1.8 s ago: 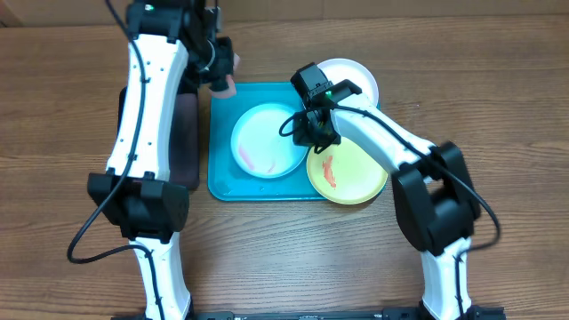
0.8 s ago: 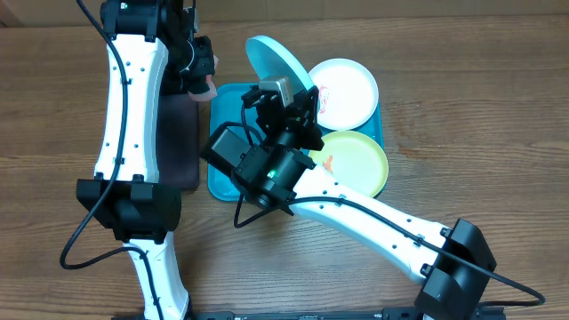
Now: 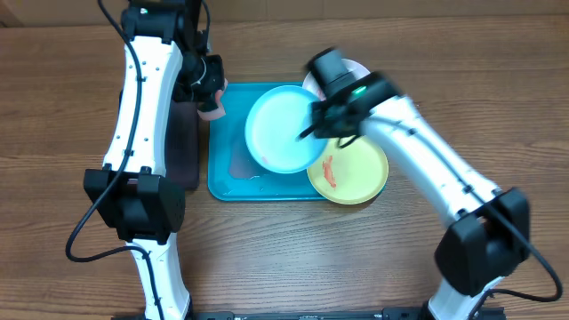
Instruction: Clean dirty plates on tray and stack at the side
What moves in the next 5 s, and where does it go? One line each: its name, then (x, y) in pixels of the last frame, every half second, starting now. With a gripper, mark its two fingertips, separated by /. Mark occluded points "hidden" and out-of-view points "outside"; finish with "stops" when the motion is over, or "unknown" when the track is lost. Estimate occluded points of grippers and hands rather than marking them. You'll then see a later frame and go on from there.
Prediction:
light blue plate: (286, 129) (393, 92) (430, 131) stops
yellow plate: (347, 167) (347, 167) (347, 167) (347, 167) (347, 167) (347, 167) (347, 167) (346, 167) (341, 172) (300, 164) (281, 151)
pink sponge: (212, 101) (218, 108) (231, 105) stops
robot's left gripper: (212, 100)/(212, 100) (216, 105)/(216, 105) (229, 102)/(229, 101) (230, 101)/(230, 101) (229, 103)/(230, 103) stops
robot's right gripper: (334, 126)/(334, 126) (437, 114)/(437, 114) (459, 154)/(460, 154) (449, 152)/(457, 160) (411, 147)/(423, 154) (394, 153)/(408, 159) (382, 177)/(394, 181) (385, 178)/(388, 179) (380, 179)/(380, 179) (341, 172)/(341, 172) (312, 158)/(319, 161)

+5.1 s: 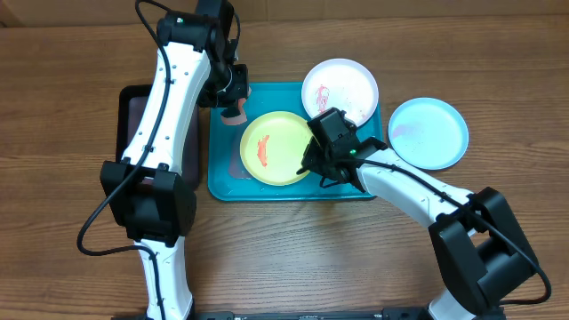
pink sponge: (235, 107) (235, 109) (235, 117) (242, 128) (260, 144) (277, 160) (265, 163) (261, 160) (276, 155) (271, 161) (263, 154)
robot's left gripper: (234, 104)/(234, 104) (234, 103)/(234, 103) (234, 106)/(234, 106) (243, 128)/(243, 128) (259, 154)/(259, 154) (280, 165)/(280, 165) (245, 151)/(245, 151) (272, 166)/(272, 166) (279, 148)/(279, 148) (260, 177)/(260, 177) (269, 139)/(269, 139)
robot's right gripper: (309, 157)/(321, 162) (316, 146)/(330, 148) (313, 147)/(318, 147) (316, 149)/(316, 149) (315, 150)/(315, 150) (314, 149)/(314, 149) (313, 150)/(313, 150) (313, 152)/(313, 152) (313, 152)/(313, 152) (309, 156)/(309, 156) (313, 152)/(313, 152)

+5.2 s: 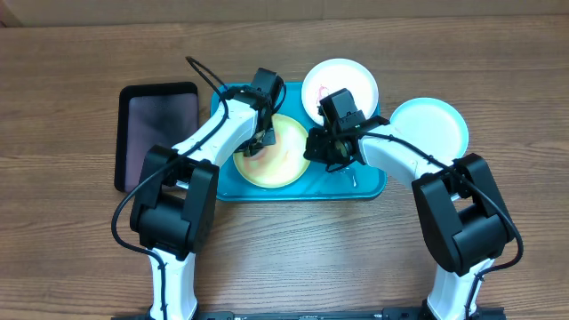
yellow plate: (272, 150) (273, 160) (272, 154) (270, 149) (273, 150) (275, 151) (275, 151) (275, 151) (275, 151) (275, 151) (283, 158)
pink sponge: (256, 148) (257, 173) (252, 163) (247, 156) (269, 163) (286, 168) (283, 163) (279, 158) (271, 148) (244, 124) (234, 131)
robot's left gripper: (245, 145)/(246, 145) (259, 173)/(259, 173) (281, 152)/(281, 152) (235, 149)/(236, 149) (284, 137)/(284, 137) (272, 173)/(272, 173) (240, 137)/(240, 137) (281, 137)/(281, 137) (264, 147)/(264, 147) (240, 116)/(240, 116) (231, 124)/(231, 124)
robot's right gripper: (311, 153)/(311, 153) (311, 154)/(311, 154) (312, 152)/(312, 152) (309, 154)/(309, 154) (315, 151)/(315, 151) (311, 153)/(311, 153) (309, 153)/(309, 153) (314, 151)/(314, 151) (312, 151)/(315, 152) (312, 153)/(313, 153) (327, 162)/(327, 162)

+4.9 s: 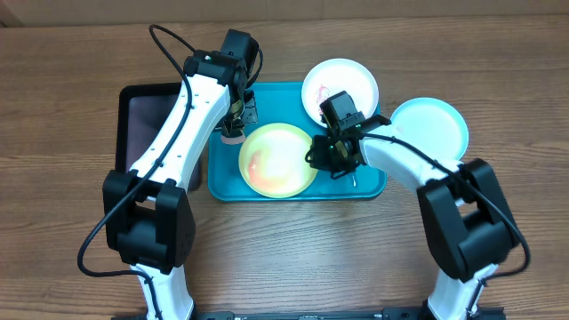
yellow plate: (278, 160) (304, 148) (320, 118) (321, 102) (324, 113) (345, 133) (431, 108) (431, 117) (432, 126) (432, 135) (432, 135)
robot's right gripper: (319, 163)/(319, 163) (350, 146)/(350, 146) (363, 131)/(363, 131) (360, 128)/(360, 128) (356, 133)/(356, 133) (376, 142)/(376, 142) (463, 136)/(463, 136) (451, 146)/(461, 157) (418, 88)/(430, 97) (370, 118)/(377, 122) (361, 118)/(368, 122)

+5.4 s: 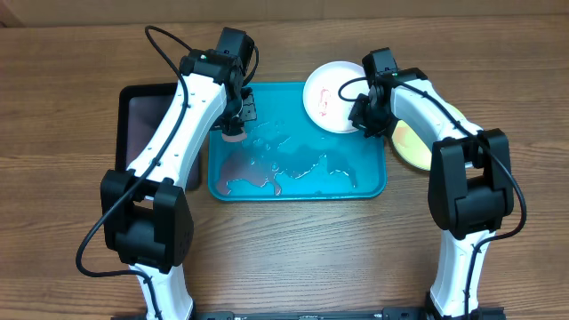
white plate: (341, 97) (300, 144) (288, 159) (285, 154) (279, 144) (278, 138) (279, 137) (278, 138) (276, 143) stops
pink sponge: (234, 130) (235, 129) (235, 129) (235, 128) (243, 132) (261, 138) (274, 138) (266, 142) (270, 151) (295, 151) (291, 148)
robot's left gripper: (232, 122)/(232, 122) (232, 122)/(232, 122) (232, 121)/(233, 121) (232, 120)/(233, 120) (240, 116)/(241, 116) (259, 141)/(259, 141) (290, 150)/(290, 150) (249, 132)/(249, 132) (273, 157)/(273, 157) (286, 133)/(286, 133) (244, 143)/(244, 143)
robot's right gripper: (360, 127)/(366, 130) (334, 159)/(336, 160) (322, 143)/(337, 141) (315, 142)/(317, 141) (318, 145)/(318, 145) (316, 146)/(316, 146) (317, 147)/(317, 147) (317, 146)/(317, 146) (316, 149)/(316, 149) (311, 153)/(312, 153) (303, 156)/(303, 156)

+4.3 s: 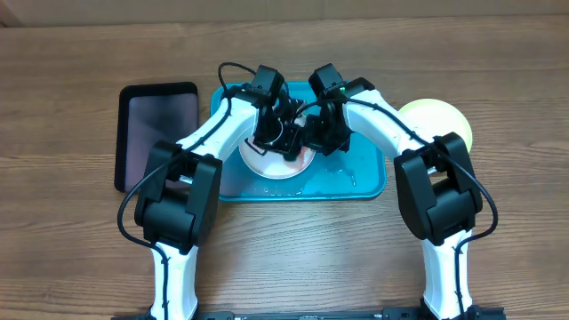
white plate: (276, 143) (274, 145) (272, 146) (269, 148) (271, 144) (274, 141) (274, 141) (274, 141) (275, 144) (276, 146) (312, 133)
pink sponge: (296, 152) (293, 149) (290, 147) (286, 144) (234, 144) (261, 141) (251, 149) (268, 140) (268, 150) (283, 157) (238, 132)
robot's left gripper: (297, 148)/(297, 148) (251, 131)/(251, 131) (254, 165)/(254, 165) (284, 137)/(285, 137) (226, 137)/(226, 137) (263, 136)/(263, 136) (252, 147)/(252, 147) (290, 135)/(291, 135) (255, 142)/(255, 142) (281, 155)/(281, 155) (235, 129)/(235, 129)
robot's right gripper: (315, 151)/(315, 151) (305, 154)/(305, 154) (304, 158)/(304, 158) (307, 153)/(307, 153) (310, 149)/(310, 149) (313, 147)/(313, 147) (313, 148)/(313, 148) (313, 148)/(313, 148) (313, 148)/(313, 148) (314, 151)/(314, 151) (351, 139)/(351, 139)

